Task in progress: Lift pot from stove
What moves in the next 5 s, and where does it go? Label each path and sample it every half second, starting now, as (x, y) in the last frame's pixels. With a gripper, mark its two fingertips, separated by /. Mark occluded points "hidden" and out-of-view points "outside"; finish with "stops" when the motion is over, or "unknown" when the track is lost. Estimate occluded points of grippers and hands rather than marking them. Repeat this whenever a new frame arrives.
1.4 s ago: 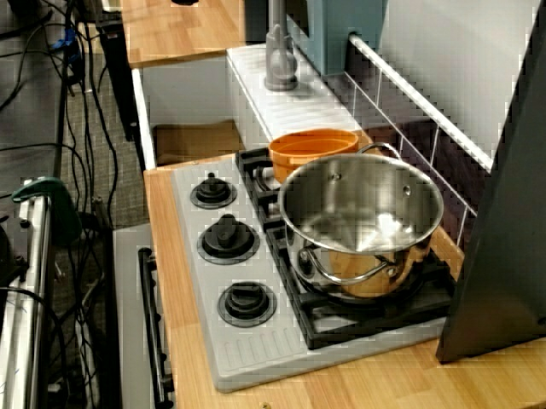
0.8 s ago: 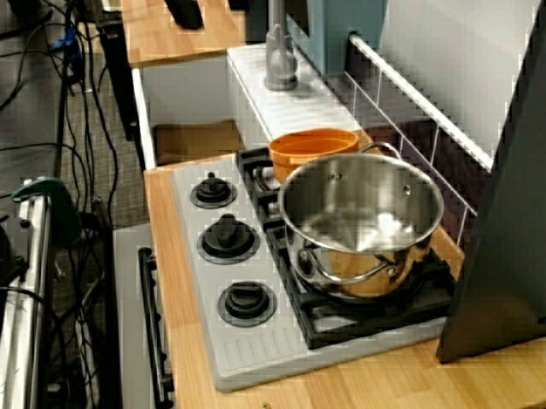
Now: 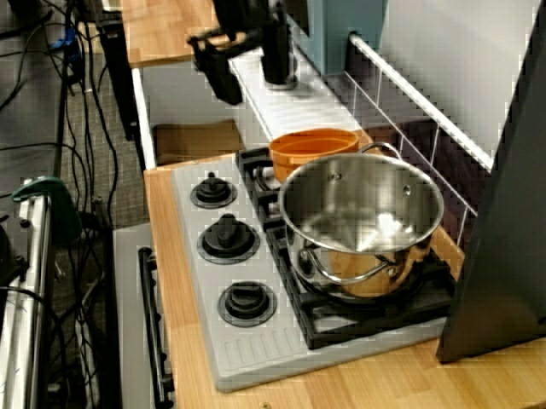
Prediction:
orange pot: (313, 158) (313, 158) (313, 158) (313, 158) (312, 155) (311, 145) (300, 116) (287, 83) (278, 53) (274, 26) (270, 0)
black robot gripper: (233, 101)/(277, 81) (246, 118)/(289, 98) (246, 136)/(288, 115) (255, 161)/(295, 137) (261, 176)/(292, 154) (270, 171)/(284, 158) (259, 147)/(271, 136) (244, 118)/(256, 107) (234, 89)/(246, 77) (230, 59)/(242, 47) (225, 29)/(238, 17)

